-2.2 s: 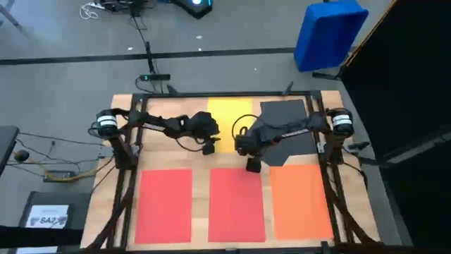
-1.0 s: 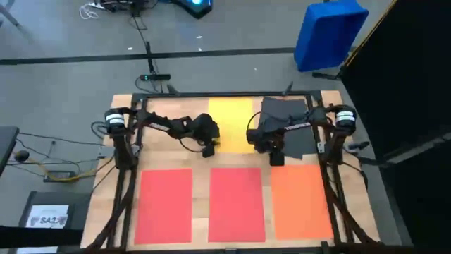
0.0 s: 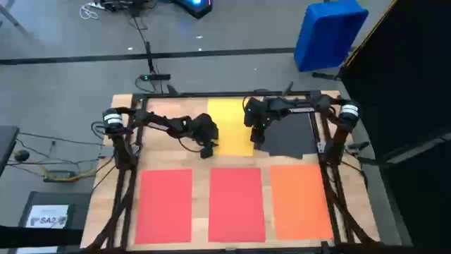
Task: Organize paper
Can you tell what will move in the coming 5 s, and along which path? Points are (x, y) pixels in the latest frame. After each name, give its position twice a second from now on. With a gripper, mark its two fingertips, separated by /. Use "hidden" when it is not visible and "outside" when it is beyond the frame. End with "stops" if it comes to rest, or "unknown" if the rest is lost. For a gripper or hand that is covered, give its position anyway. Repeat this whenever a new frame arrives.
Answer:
robot's right gripper: (253, 133)/(254, 128) (254, 136)/(255, 133) (262, 141)/(262, 138) (267, 143)/(267, 140) (266, 145)/(266, 142) (268, 143)/(268, 140) (273, 160)/(273, 157) (275, 161)/(275, 161) (274, 156)/(274, 156) (273, 154)/(273, 154) (272, 151)/(272, 151)

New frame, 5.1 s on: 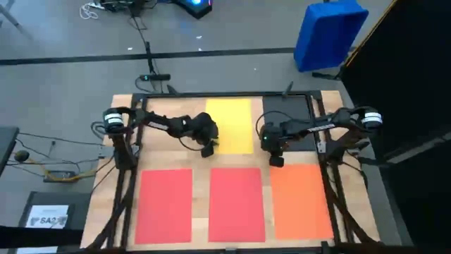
robot's left gripper: (218, 139)/(218, 144) (218, 139)/(218, 144) (221, 141)/(222, 146) (215, 135)/(215, 141) (200, 141)/(201, 146) (201, 147)/(201, 147) (207, 146)/(207, 146) (206, 146)/(206, 146) (206, 146)/(206, 146) (198, 154)/(198, 154) (183, 181)/(183, 181)
robot's right gripper: (272, 150)/(272, 150) (272, 151)/(272, 151) (263, 143)/(263, 143) (254, 139)/(254, 139) (258, 138)/(258, 138) (257, 143)/(257, 143) (253, 142)/(253, 142) (256, 143)/(256, 143) (256, 135)/(256, 135) (229, 145)/(229, 145) (218, 163)/(218, 163)

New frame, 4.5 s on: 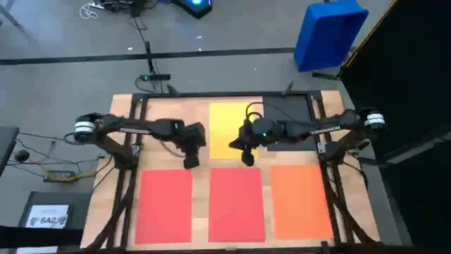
red paper sheet: (165, 206) (165, 206) (167, 202) (177, 183) (182, 167) (183, 157) (183, 153) stops
robot's left gripper: (198, 154)/(198, 154) (183, 181)/(183, 181) (170, 190)/(170, 190) (182, 171)/(182, 171) (187, 152)/(187, 152) (186, 142)/(186, 142) (186, 135)/(186, 135) (186, 140)/(186, 141) (190, 150)/(190, 151) (182, 171)/(182, 173) (181, 175)/(179, 183)
robot's right gripper: (229, 145)/(229, 145) (218, 163)/(218, 163) (209, 164)/(209, 163) (213, 144)/(214, 140) (209, 140)/(210, 135) (204, 135)/(206, 131) (203, 132)/(205, 129) (203, 131)/(205, 128) (202, 149)/(203, 144) (205, 155)/(207, 150) (201, 161)/(203, 155)

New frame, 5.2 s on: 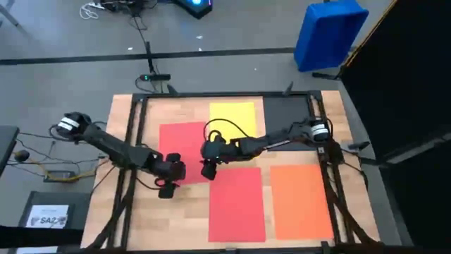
robot's left gripper: (181, 177)/(180, 187) (183, 176)/(182, 186) (183, 177)/(182, 186) (183, 179)/(183, 184) (183, 180)/(183, 185) (181, 178)/(180, 182) (176, 168)/(176, 169) (179, 165)/(179, 165) (183, 167)/(183, 167) (181, 168)/(181, 168) (181, 173)/(181, 173)
robot's right gripper: (200, 161)/(202, 155) (200, 161)/(202, 156) (207, 175)/(208, 169) (206, 176)/(207, 170) (210, 184)/(210, 177) (208, 182)/(209, 175) (206, 180)/(206, 173) (205, 183)/(204, 171) (207, 184)/(208, 172) (212, 183)/(212, 173) (212, 183)/(210, 172)

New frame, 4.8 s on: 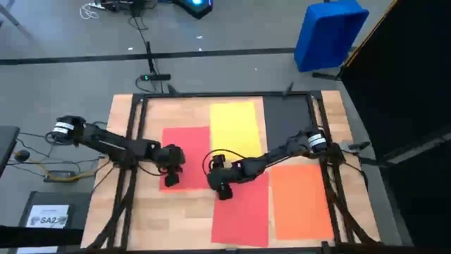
robot's right gripper: (212, 183)/(210, 172) (212, 184)/(209, 174) (209, 196)/(211, 187) (206, 192)/(212, 188) (208, 194)/(213, 190) (212, 195)/(217, 191) (207, 192)/(213, 189) (211, 194)/(216, 190) (208, 191)/(214, 188) stops

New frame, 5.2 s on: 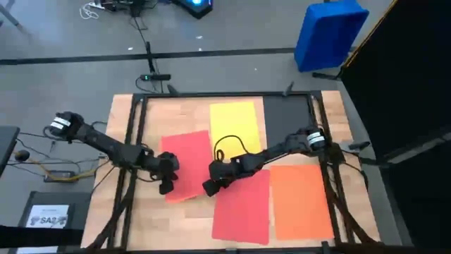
robot's left gripper: (176, 180)/(176, 180) (176, 180)/(176, 180) (176, 180)/(176, 180) (176, 180)/(176, 180) (176, 180)/(176, 180) (176, 180)/(176, 180) (175, 180)/(175, 180) (175, 180)/(175, 180) (175, 180)/(175, 180) (173, 173)/(173, 175) (175, 163)/(176, 166)
robot's right gripper: (208, 189)/(214, 186) (204, 188)/(209, 185) (200, 178)/(205, 175) (199, 167)/(204, 164) (193, 172)/(197, 167) (194, 172)/(197, 169) (194, 173)/(197, 170) (201, 173)/(205, 171) (200, 169)/(201, 169) (194, 169)/(194, 169) (193, 175)/(193, 175)

